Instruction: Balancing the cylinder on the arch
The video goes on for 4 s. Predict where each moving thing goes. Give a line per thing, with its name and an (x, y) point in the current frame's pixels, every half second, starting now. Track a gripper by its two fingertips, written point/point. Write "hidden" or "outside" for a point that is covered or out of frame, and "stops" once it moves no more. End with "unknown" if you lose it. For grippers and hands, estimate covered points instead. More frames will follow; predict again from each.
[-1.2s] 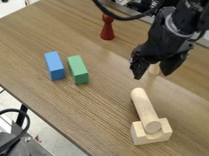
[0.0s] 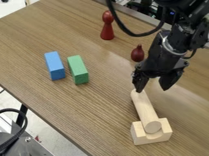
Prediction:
wooden cylinder: (146, 110) (146, 111) (146, 111) (146, 113) (149, 118) (154, 122) (158, 127) (163, 131) (165, 129)
wooden arch block: (151, 132) (151, 132) (152, 132) (153, 134) (155, 136) (156, 136) (156, 136) (158, 135) (162, 133)
black robot gripper: (139, 92)/(165, 90) (136, 96)/(162, 95) (134, 100)/(159, 100) (132, 104)/(154, 103) (134, 108)/(153, 106) (138, 112)/(156, 109) (142, 116)/(160, 112) (146, 118)/(163, 113) (149, 116)/(168, 107)

